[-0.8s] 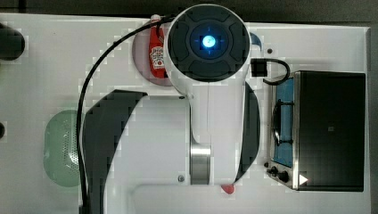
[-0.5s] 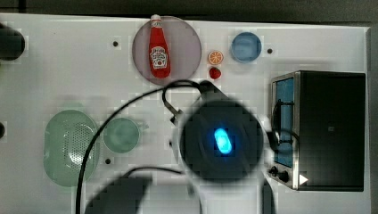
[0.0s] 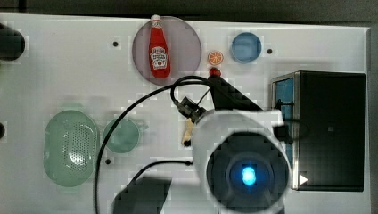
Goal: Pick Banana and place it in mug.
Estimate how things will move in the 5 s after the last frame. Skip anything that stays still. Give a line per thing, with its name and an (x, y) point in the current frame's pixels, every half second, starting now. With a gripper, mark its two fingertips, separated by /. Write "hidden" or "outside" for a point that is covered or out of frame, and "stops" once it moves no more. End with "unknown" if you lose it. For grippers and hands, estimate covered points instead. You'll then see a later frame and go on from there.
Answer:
peeled yellow toy banana: (194, 133) hidden (194, 133) (194, 133) (195, 133) (199, 139) (203, 145) hidden (128, 148) (121, 142) (126, 134)
robot gripper: (206, 155)/(246, 157) (186, 130)/(215, 135) (185, 128)/(210, 136) (189, 129)/(204, 134) (192, 130)/(202, 133) (196, 135)/(207, 139) (190, 142)/(202, 146) (149, 143)/(161, 150) (118, 141)/(129, 149) (113, 135)/(123, 143) (118, 128)/(131, 139)

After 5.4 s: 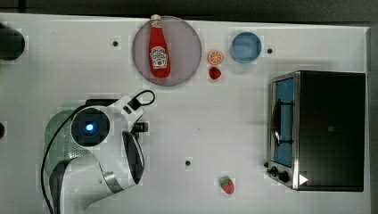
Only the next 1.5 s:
robot gripper: (115, 125)/(138, 144) (169, 137)/(197, 153) (223, 148)/(256, 162) (253, 155)/(289, 167)

